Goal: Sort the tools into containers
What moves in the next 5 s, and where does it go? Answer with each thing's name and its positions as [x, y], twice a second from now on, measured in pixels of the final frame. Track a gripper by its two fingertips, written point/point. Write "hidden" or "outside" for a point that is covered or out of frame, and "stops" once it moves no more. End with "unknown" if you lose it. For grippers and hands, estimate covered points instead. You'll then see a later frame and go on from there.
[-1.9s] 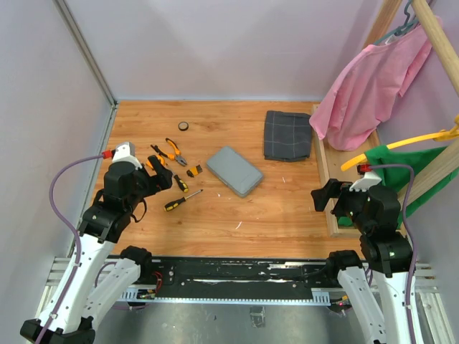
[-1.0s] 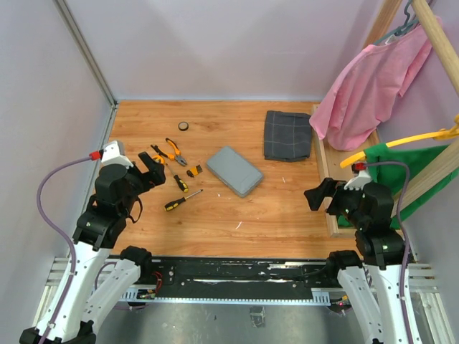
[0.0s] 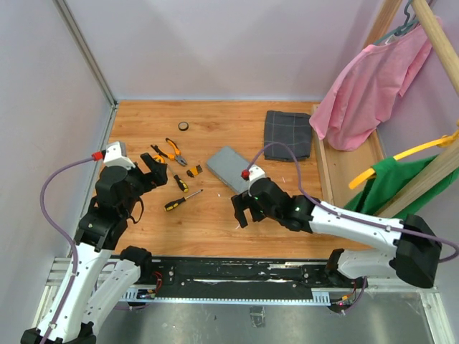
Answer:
grey tool case: [235, 171] [235, 171] [235, 171] [235, 172] [236, 173] [251, 185] [266, 194] [265, 193] [265, 195] [261, 201] [255, 204]
green shirt on yellow hanger: [405, 183] [410, 182] [407, 183] [401, 184] [401, 185] [403, 183] [415, 176] [414, 174] [412, 175] [408, 178] [401, 177]
robot's left gripper: [140, 172]/[165, 164] [144, 172]/[168, 164] [146, 172]/[171, 165] [147, 172]/[172, 165] stops
robot's right gripper: [236, 215]/[258, 202] [217, 195]/[238, 181] [213, 162]/[234, 153] [208, 152]/[228, 144] [212, 155]/[232, 146] [225, 168]/[246, 161] [249, 181]/[271, 174] [267, 178]/[288, 175] [265, 185]/[284, 182] [261, 202]/[281, 198] [270, 205]/[293, 200]

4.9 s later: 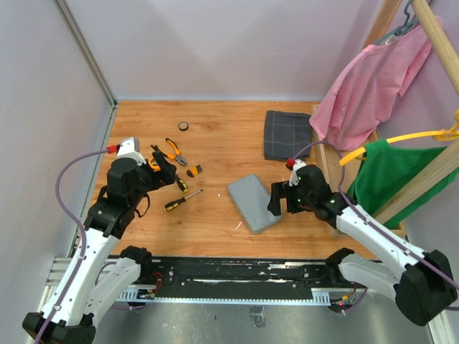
grey tool case: [255, 204] [255, 204] [255, 204] [255, 204] [252, 204] [246, 209] [240, 214] stops
robot's left gripper: [150, 172]/[174, 166] [165, 179]/[185, 171] [180, 187]/[200, 181] [199, 195]/[218, 191] [195, 191]/[215, 186] [193, 194]/[212, 189] [194, 199]/[213, 195] [199, 206]/[218, 202] [200, 206]/[219, 203] [203, 207]/[222, 203] [204, 209]/[222, 205]
robot's right gripper: [268, 207]/[290, 202] [273, 203]/[296, 199] [265, 205]/[287, 200] [258, 201]/[278, 197] [250, 199]/[269, 196] [242, 205]/[259, 200] [241, 209]/[259, 204] [245, 203]/[266, 203] [254, 196]/[277, 198] [255, 197]/[278, 198] [244, 199]/[265, 198]

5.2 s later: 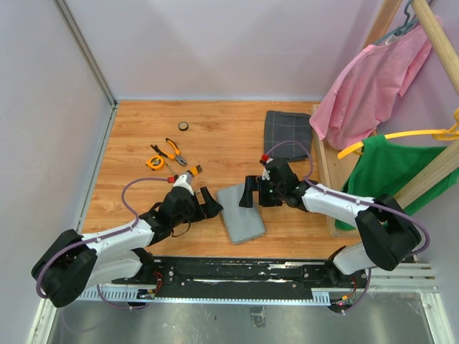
robot's left gripper: [203, 211]/[222, 207] [203, 211]/[222, 206] [203, 211]/[222, 206] [206, 211]/[224, 207] [212, 212]/[229, 208] [216, 213]/[231, 208] [218, 213]/[232, 208] [217, 214]/[231, 209] [217, 214]/[231, 209] [217, 214]/[231, 209] [222, 213]/[235, 207]
robot's right gripper: [240, 204]/[260, 203] [244, 203]/[265, 200] [242, 208]/[260, 206] [238, 209]/[254, 207] [246, 207]/[255, 209] [251, 207]/[256, 210] [252, 206]/[257, 209] [247, 207]/[259, 207] [244, 208]/[256, 207] [245, 206]/[254, 206] [248, 206]/[254, 208]

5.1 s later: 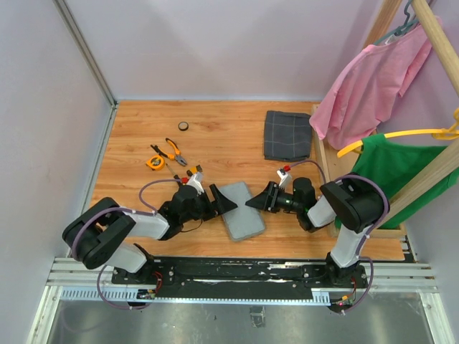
grey tool case: [240, 211] [241, 210] [237, 208] [235, 206] [231, 205] [229, 203] [224, 210] [222, 216] [224, 219] [226, 219] [232, 219]
green shirt on yellow hanger: [398, 175] [398, 174] [398, 176] [400, 176] [403, 179] [405, 182] [402, 181] stops
robot's left gripper: [224, 212]/[237, 206] [226, 210]/[235, 205] [228, 198]/[236, 195] [230, 192]/[241, 192] [227, 193]/[238, 199] [229, 189]/[239, 198] [229, 200]/[233, 214] [229, 209]/[230, 223] [231, 213]/[231, 227] [230, 213]/[230, 228] [226, 208]/[228, 228]
robot's right gripper: [248, 206]/[253, 208] [249, 205]/[254, 207] [253, 207]/[260, 209] [268, 203]/[283, 203] [274, 193]/[293, 189] [268, 190]/[283, 176] [257, 209]/[266, 185] [245, 228]/[243, 199] [239, 229]/[235, 207] [240, 227]/[237, 212] [246, 228]/[244, 212]

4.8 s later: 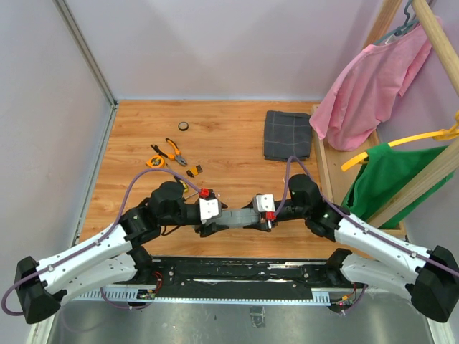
robot's left gripper: [227, 208]/[229, 227] [225, 208]/[227, 229] [225, 210]/[226, 229] [225, 212]/[226, 229] [221, 210]/[223, 225] [218, 211]/[220, 227] [217, 211]/[220, 227] [218, 213]/[220, 229] [217, 214]/[218, 230] stops
robot's right gripper: [243, 227]/[241, 211] [251, 229]/[250, 212] [255, 231]/[254, 214] [256, 232]/[255, 212] [257, 234]/[258, 205] [242, 235]/[241, 207] [228, 233]/[226, 207] [226, 230]/[226, 206] [228, 229]/[227, 212] [227, 227]/[226, 215] [225, 224]/[225, 222]

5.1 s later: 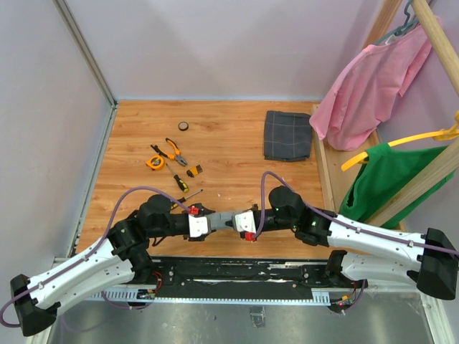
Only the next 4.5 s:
grey tool case: [222, 221] [221, 218] [221, 214] [220, 213] [220, 213] [219, 212] [219, 207] stops
robot's left gripper: [215, 214]/[217, 230] [215, 212]/[216, 229] [214, 208]/[214, 224] [214, 209]/[214, 225] [213, 210]/[213, 225] [212, 209]/[213, 224] [212, 206]/[212, 220] stops
robot's right gripper: [226, 223]/[225, 223] [232, 233]/[230, 208] [231, 236]/[227, 210] [224, 229]/[221, 211] [223, 220]/[222, 214] [223, 223]/[222, 210] [229, 226]/[227, 204] [227, 226]/[224, 207] [223, 223]/[221, 210] [223, 222]/[221, 213]

